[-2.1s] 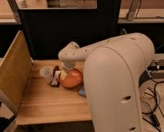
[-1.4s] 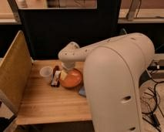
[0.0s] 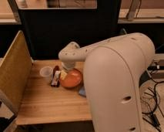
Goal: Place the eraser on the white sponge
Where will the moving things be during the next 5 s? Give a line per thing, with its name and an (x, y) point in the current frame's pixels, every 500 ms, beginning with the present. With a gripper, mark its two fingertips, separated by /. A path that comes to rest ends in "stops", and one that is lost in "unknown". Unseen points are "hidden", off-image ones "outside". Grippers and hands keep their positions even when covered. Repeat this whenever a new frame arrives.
robot's right gripper: (63, 79)/(72, 66) (64, 74)/(77, 65) (65, 70)/(80, 64) (61, 80)/(76, 71) (58, 87)/(71, 77) (56, 89)/(70, 78) (49, 95)/(62, 82) (41, 101)/(54, 87) (40, 102)/(52, 89) (43, 97)/(57, 87) (43, 97)/(57, 87)

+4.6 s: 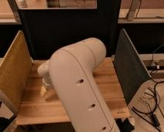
robot's right gripper: (43, 97)/(57, 87) (43, 96)/(57, 87) (44, 93)/(58, 85) (45, 92)/(59, 84) (44, 90)/(58, 82) (45, 88)/(59, 80) (46, 87)/(59, 80) (51, 85)/(56, 82) (54, 82)/(55, 81) (56, 76)/(57, 75) (63, 71)/(64, 71)

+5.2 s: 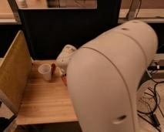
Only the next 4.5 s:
black and white eraser: (65, 70) (79, 73) (87, 80) (86, 84) (87, 84) (90, 85) (89, 88) (87, 90) (89, 87) (89, 87)
robot's right gripper: (66, 72)/(67, 72) (77, 76)/(78, 76) (84, 82)/(85, 82) (84, 86)/(85, 86) (84, 86)/(85, 86) (88, 85)/(89, 84) (88, 90)/(89, 90) (86, 92)/(87, 92) (87, 89)/(88, 89) (85, 90)/(90, 88)

